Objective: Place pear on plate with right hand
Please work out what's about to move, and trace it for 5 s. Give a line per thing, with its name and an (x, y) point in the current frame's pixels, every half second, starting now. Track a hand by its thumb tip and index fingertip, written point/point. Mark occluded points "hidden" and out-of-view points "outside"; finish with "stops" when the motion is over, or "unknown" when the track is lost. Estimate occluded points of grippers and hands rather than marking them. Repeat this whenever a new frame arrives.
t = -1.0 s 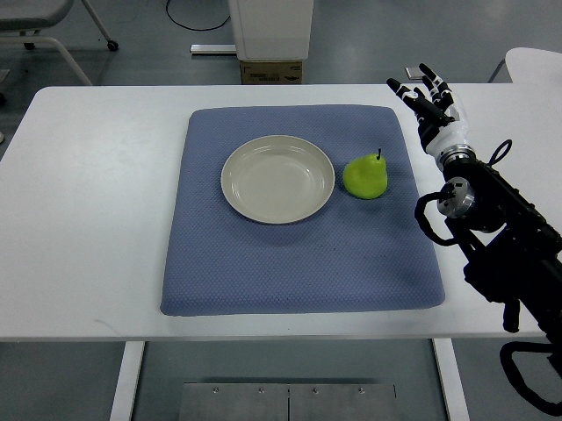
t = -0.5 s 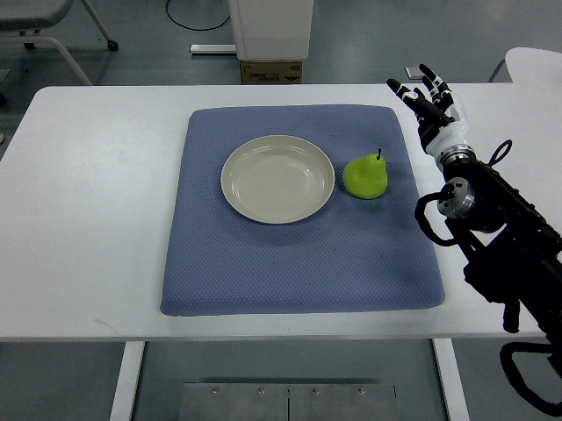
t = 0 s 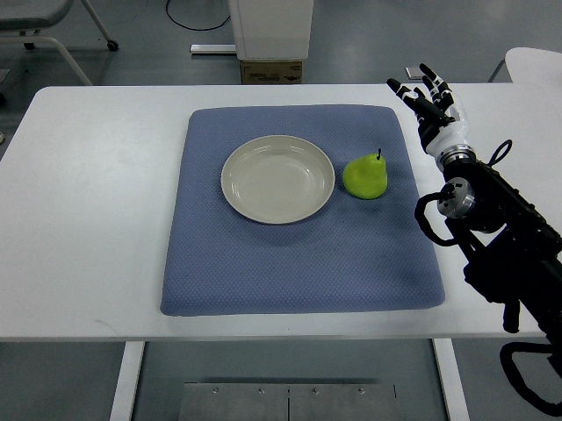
green pear: (365, 177) (365, 177) (365, 177) (365, 177) (365, 177) (365, 177) (365, 177) (365, 177) (364, 174) (360, 132) (296, 107)
right five-fingered robot hand: (388, 81)/(421, 65) (387, 75)/(419, 59) (382, 74)/(415, 56) (373, 79)/(405, 45) (347, 120)/(367, 67) (337, 158)/(349, 101) (343, 177)/(353, 122) (348, 194)/(356, 140) (346, 188)/(354, 146) (341, 147)/(351, 105) (276, 127)/(284, 78)

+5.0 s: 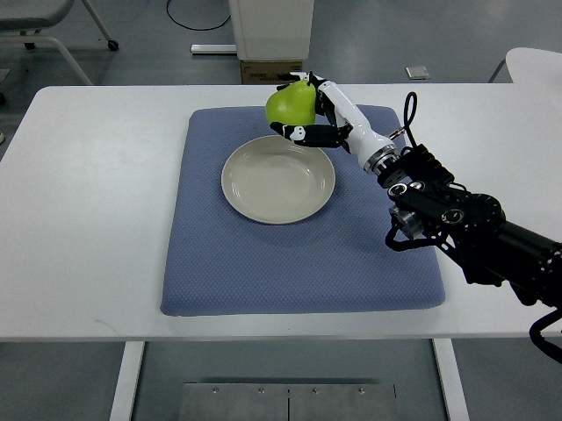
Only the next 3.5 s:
green pear: (292, 105) (290, 146) (288, 169) (280, 167) stops
right five-fingered robot hand: (271, 125)/(279, 76) (272, 166)/(275, 118) (277, 189)/(279, 138) (279, 188)/(282, 129) (298, 169)/(307, 110) (341, 128)/(364, 81) (375, 103)/(409, 73) (385, 99)/(421, 76)

